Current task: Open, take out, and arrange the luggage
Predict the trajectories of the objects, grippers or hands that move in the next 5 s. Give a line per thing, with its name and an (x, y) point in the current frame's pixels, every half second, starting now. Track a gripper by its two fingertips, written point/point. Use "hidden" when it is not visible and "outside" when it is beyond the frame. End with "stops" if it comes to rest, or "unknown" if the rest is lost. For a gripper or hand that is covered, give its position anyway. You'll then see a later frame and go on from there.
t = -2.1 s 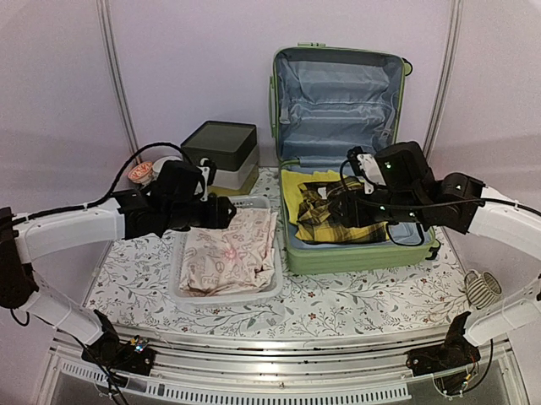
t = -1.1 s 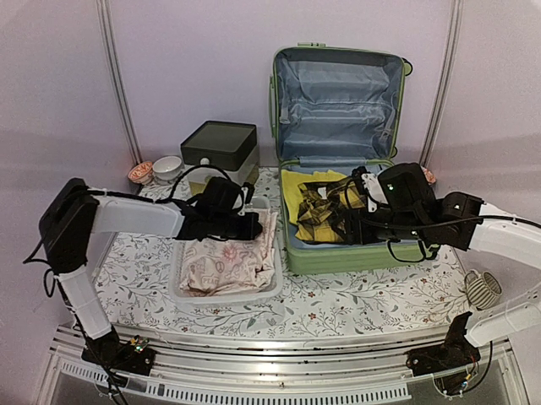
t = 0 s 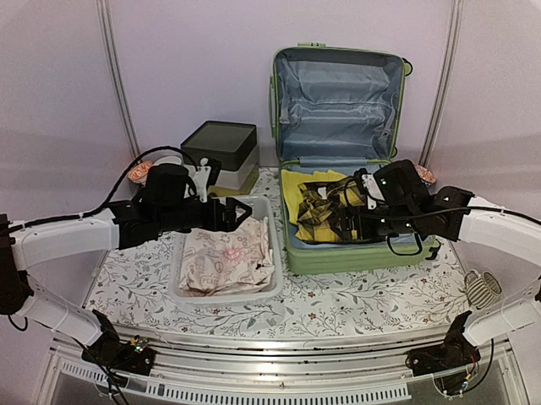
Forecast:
yellow and black plaid shirt: (340, 212) (340, 212) (340, 212) (341, 213) (341, 212) (335, 211) (322, 214) (309, 218) (293, 223) (277, 223) (258, 231)
robot's left gripper: (226, 209)/(251, 211) (219, 206)/(243, 210) (217, 210)/(241, 214) (212, 204)/(236, 208) (211, 206)/(236, 211) (211, 207)/(236, 212) (221, 218)/(243, 210) (255, 224)/(268, 202) (269, 227)/(278, 204) (263, 218)/(264, 216) (235, 224)/(236, 222)
robot's right gripper: (332, 225)/(364, 222) (325, 212)/(352, 207) (304, 236)/(333, 224) (304, 241)/(333, 228) (322, 227)/(326, 225) (322, 211)/(326, 210) (304, 217)/(307, 216) (282, 227)/(285, 226) (264, 243)/(273, 238) (265, 232)/(282, 221) (292, 214)/(313, 206)

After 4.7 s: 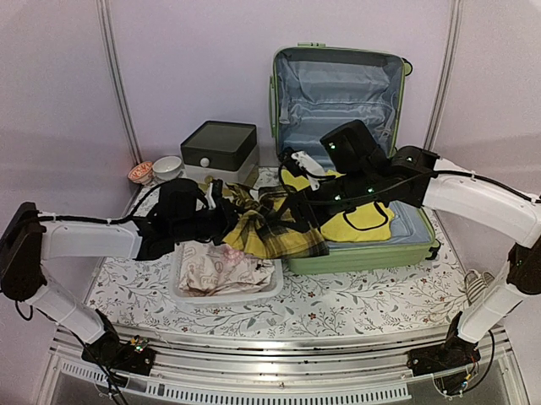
yellow and black plaid shirt: (271, 224) (250, 234) (238, 240) (225, 246) (221, 247) (221, 248) (222, 251) (221, 251) (221, 251) (222, 251) (227, 250)
robot's left gripper: (254, 217)/(255, 215) (229, 234)/(231, 233) (203, 244)/(205, 243) (197, 245)/(212, 238) (168, 217)/(189, 209) (206, 241)/(206, 241) (221, 257)/(221, 257) (203, 224)/(222, 221) (235, 233)/(254, 232) (242, 244)/(257, 243) (259, 253)/(263, 253)
robot's right gripper: (274, 222)/(293, 211) (294, 213)/(315, 205) (294, 214)/(316, 207) (295, 216)/(317, 209) (295, 216)/(317, 208) (295, 216)/(317, 208) (298, 220)/(320, 212) (301, 215)/(327, 207) (304, 214)/(336, 204) (311, 212)/(345, 203) (317, 212)/(350, 205)

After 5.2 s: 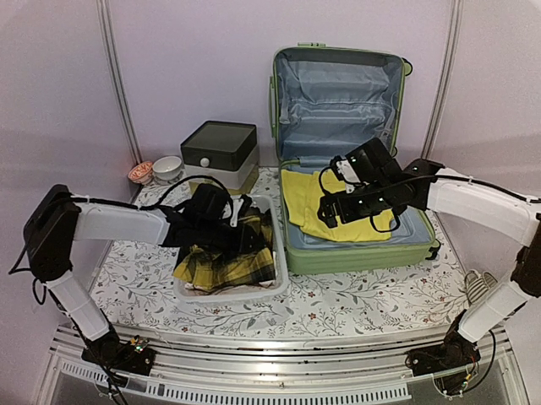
plain yellow garment: (336, 207) (336, 207) (336, 207) (334, 205) (328, 205) (313, 208) (299, 211) (282, 215) (264, 221) (248, 227) (225, 238)
robot's left gripper: (254, 245)/(263, 245) (225, 208)/(242, 207) (206, 205)/(223, 205) (194, 207)/(217, 205) (183, 215)/(205, 205) (186, 222)/(207, 210) (188, 244)/(200, 238) (205, 259)/(211, 257) (185, 243)/(206, 236) (161, 230)/(176, 219) (161, 242)/(176, 231)
robot's right gripper: (318, 216)/(351, 207) (312, 238)/(338, 216) (309, 232)/(325, 216) (321, 205)/(323, 203) (316, 207)/(318, 205) (285, 209)/(287, 207) (269, 215)/(272, 213) (245, 224)/(248, 221) (220, 236)/(223, 233) (206, 234)/(209, 232) (186, 254)/(189, 251)

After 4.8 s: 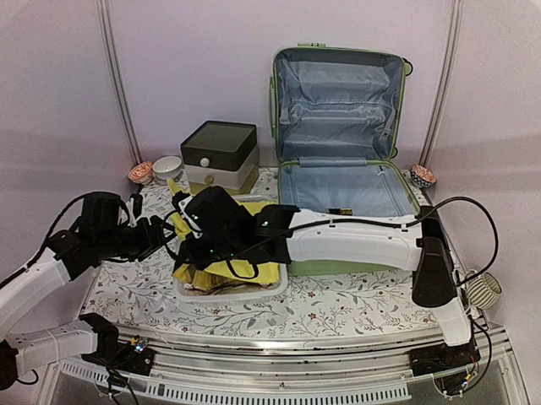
robot's left gripper: (163, 242)/(178, 231) (142, 227)/(159, 215) (175, 219)/(175, 219) (204, 259)/(204, 259) (201, 245)/(201, 245) (205, 231)/(205, 231) (212, 234)/(212, 234) (216, 230)/(217, 230) (204, 260)/(205, 260) (214, 266)/(214, 266) (198, 236)/(201, 236)
robot's right gripper: (188, 244)/(191, 242) (170, 267)/(194, 247) (205, 241)/(211, 237) (230, 276)/(230, 276) (236, 269)/(237, 268) (255, 215)/(256, 215) (258, 228)/(260, 227) (273, 198)/(282, 193) (303, 215)/(314, 209) (315, 224)/(326, 218) (331, 231)/(341, 226)

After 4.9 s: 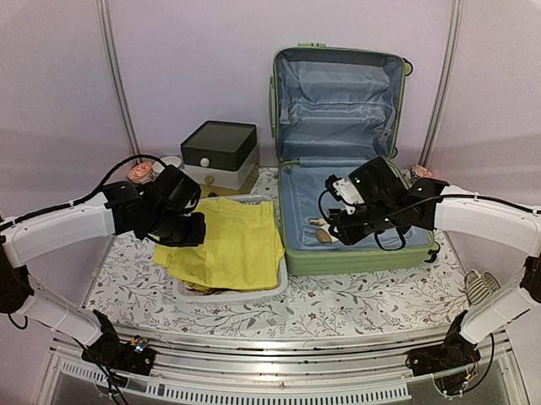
robot's left gripper: (200, 237)/(202, 237) (198, 216)/(200, 216) (195, 225)/(197, 225) (202, 228)/(205, 228) (197, 214)/(206, 213) (205, 253)/(210, 253) (204, 233)/(216, 231) (200, 228)/(213, 226) (192, 225)/(204, 223) (187, 225)/(200, 223) (160, 241)/(185, 235)
robot's right gripper: (331, 231)/(341, 225) (329, 229)/(340, 224) (327, 233)/(339, 227) (327, 245)/(342, 238) (328, 227)/(350, 217) (329, 217)/(360, 210) (349, 195)/(375, 212) (325, 213)/(352, 232) (321, 229)/(349, 245) (320, 228)/(349, 244) (332, 210)/(363, 225)

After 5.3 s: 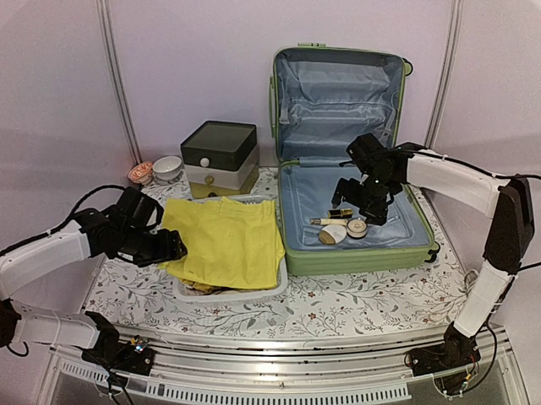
yellow and black plaid shirt: (227, 250) (217, 247) (185, 238) (160, 231) stops
plain yellow garment: (222, 242) (216, 240) (184, 229) (156, 222) (150, 222) stops
white plastic basket: (231, 251) (221, 248) (189, 240) (164, 235) (159, 235) stops
robot's left gripper: (163, 258)/(187, 252) (176, 255)/(186, 252) (134, 248)/(144, 244) (103, 240)/(120, 234) (95, 210)/(124, 197) (165, 199)/(176, 193) (225, 210)/(225, 210) (222, 208)/(222, 208) (216, 206)/(216, 206) (252, 208)/(252, 208) (241, 223)/(241, 223)
robot's right gripper: (335, 207)/(366, 221) (337, 204)/(369, 218) (339, 197)/(372, 210) (339, 196)/(372, 208) (338, 190)/(370, 200) (336, 186)/(368, 194) (340, 187)/(372, 195) (351, 186)/(383, 193) (355, 186)/(386, 194) stops

